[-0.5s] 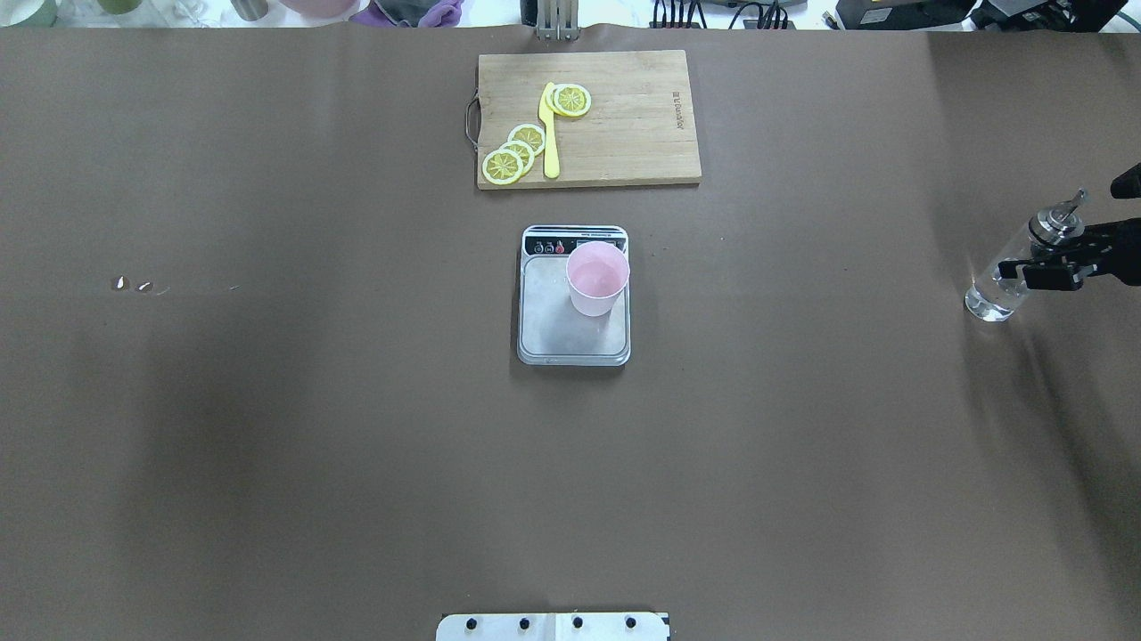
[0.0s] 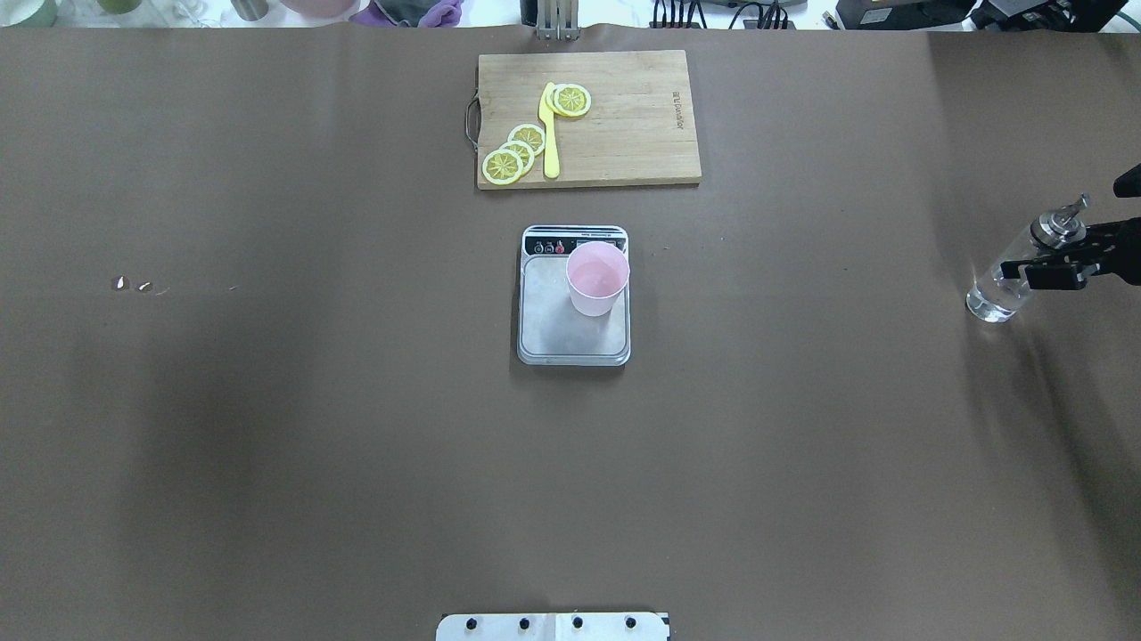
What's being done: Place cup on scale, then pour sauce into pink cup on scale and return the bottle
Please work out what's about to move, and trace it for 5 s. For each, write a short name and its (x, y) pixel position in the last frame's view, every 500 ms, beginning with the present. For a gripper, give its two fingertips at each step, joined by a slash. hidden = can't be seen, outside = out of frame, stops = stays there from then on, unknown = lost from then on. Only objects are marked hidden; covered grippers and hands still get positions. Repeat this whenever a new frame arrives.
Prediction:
clear glass sauce bottle with metal spout: (1025, 265) (1026, 271) (1026, 276) (1027, 281) stops
robot's right gripper: (1002, 270)/(1033, 249) (1002, 270)/(1039, 246) (1000, 270)/(1041, 244) (1008, 290)/(1046, 264) (1015, 305)/(1052, 280) (1024, 305)/(1061, 280) (1032, 305)/(1069, 280) (1042, 318)/(1076, 295) (1058, 329)/(1092, 310) (1084, 351)/(1119, 334) (1117, 360)/outside

